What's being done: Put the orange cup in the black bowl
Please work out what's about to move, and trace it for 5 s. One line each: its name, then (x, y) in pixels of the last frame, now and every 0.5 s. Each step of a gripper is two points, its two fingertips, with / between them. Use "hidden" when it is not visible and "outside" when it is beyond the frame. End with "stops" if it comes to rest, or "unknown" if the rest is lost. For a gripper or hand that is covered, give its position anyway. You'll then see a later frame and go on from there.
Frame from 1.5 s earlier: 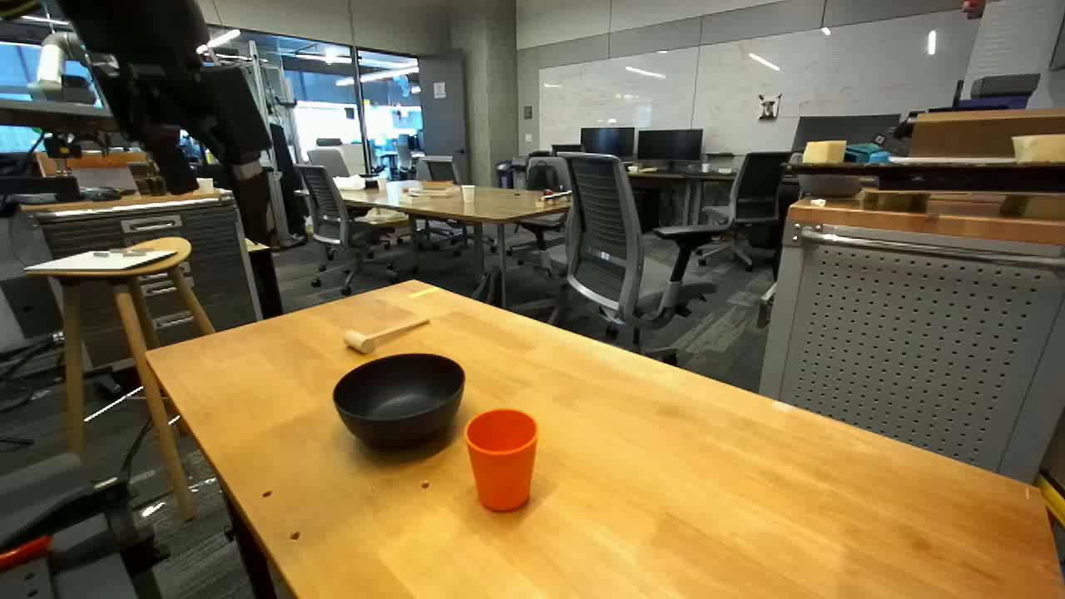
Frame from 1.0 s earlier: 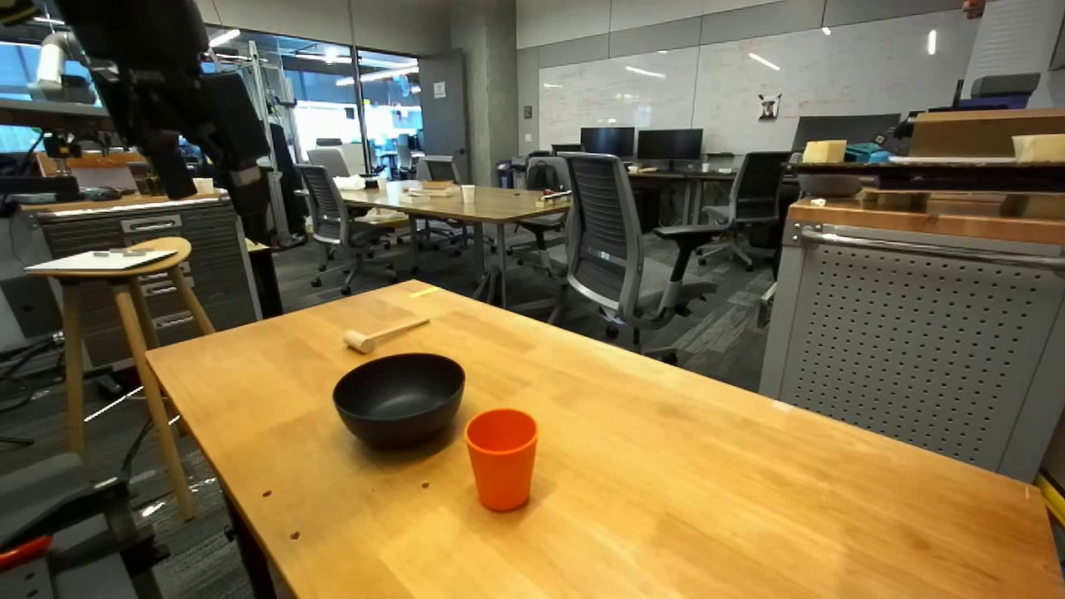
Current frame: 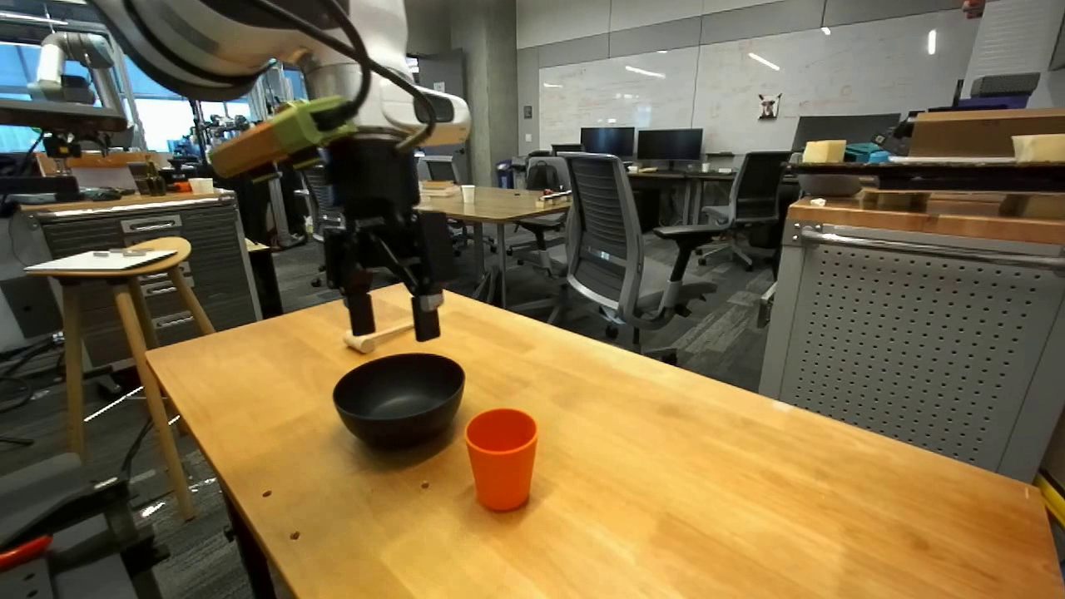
orange cup: (501, 458) (501, 458) (501, 458) (501, 458) (501, 458) (504, 457) (503, 451) (483, 426) (417, 343) (378, 355) (377, 398)
gripper: (426, 337)/(365, 335) (536, 389)/(478, 369) (604, 448)/(545, 414) (602, 467)/(543, 425) (570, 481)/(519, 434) (541, 491)/(518, 466) (521, 477)/(518, 473) (504, 446)/(501, 443) (444, 328)/(440, 326) (385, 351)/(382, 349) (395, 407)/(392, 406)

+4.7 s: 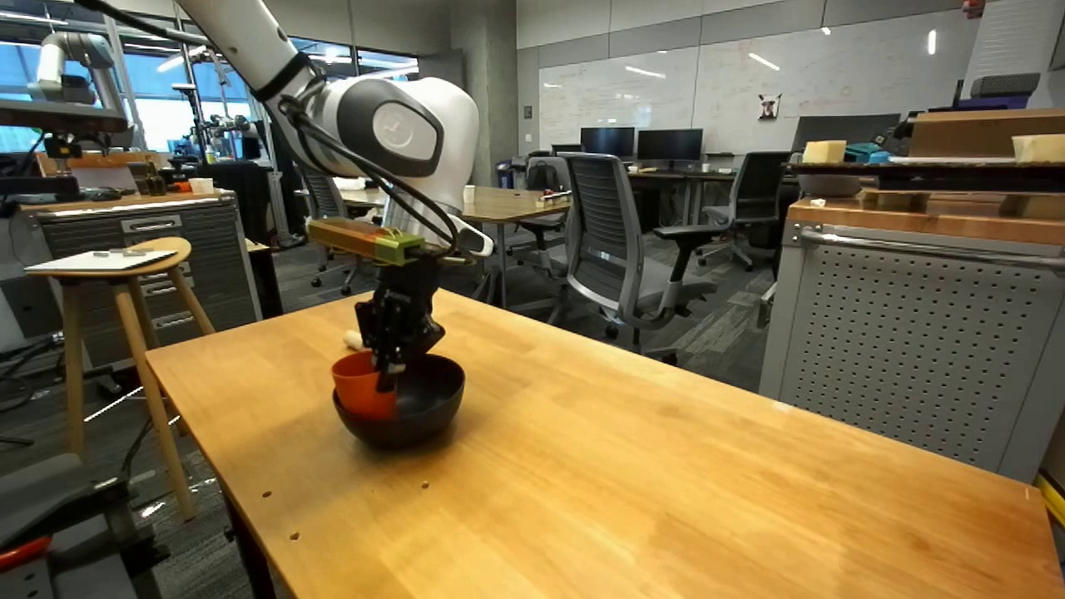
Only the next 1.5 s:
orange cup: (368, 391) (383, 400) (391, 396) (391, 396)
gripper: (385, 390)/(382, 389) (406, 401)/(402, 400) (428, 390)/(398, 378) (424, 296)/(371, 285)

